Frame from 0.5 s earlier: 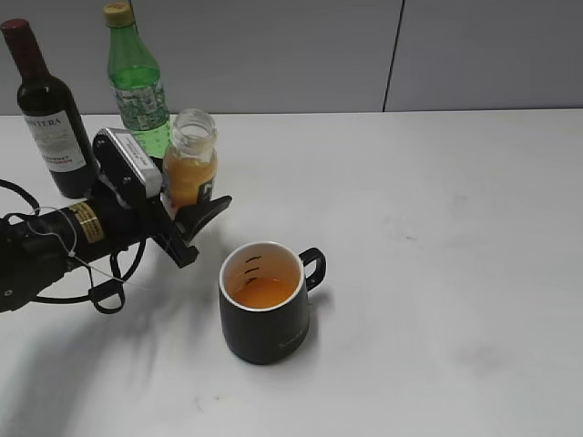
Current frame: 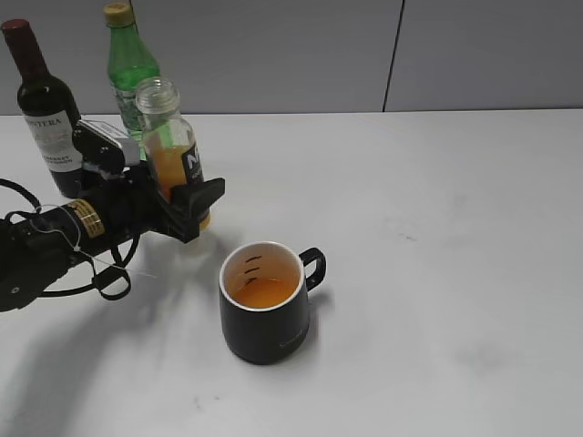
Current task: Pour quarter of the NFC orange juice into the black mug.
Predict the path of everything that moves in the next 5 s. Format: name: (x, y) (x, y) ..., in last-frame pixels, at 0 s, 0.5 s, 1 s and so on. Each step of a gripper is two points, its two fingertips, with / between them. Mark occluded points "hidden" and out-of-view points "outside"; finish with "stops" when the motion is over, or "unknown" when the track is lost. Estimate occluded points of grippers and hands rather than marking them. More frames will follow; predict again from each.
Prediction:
NFC orange juice bottle: (174, 158) (189, 167) (203, 175) stops
robot's left gripper: (197, 165)/(223, 185) (222, 175)/(246, 193) (223, 176)/(253, 199) (213, 192)/(247, 217) (168, 217)/(207, 240) (94, 188)/(144, 213) outside/(4, 241) outside stops

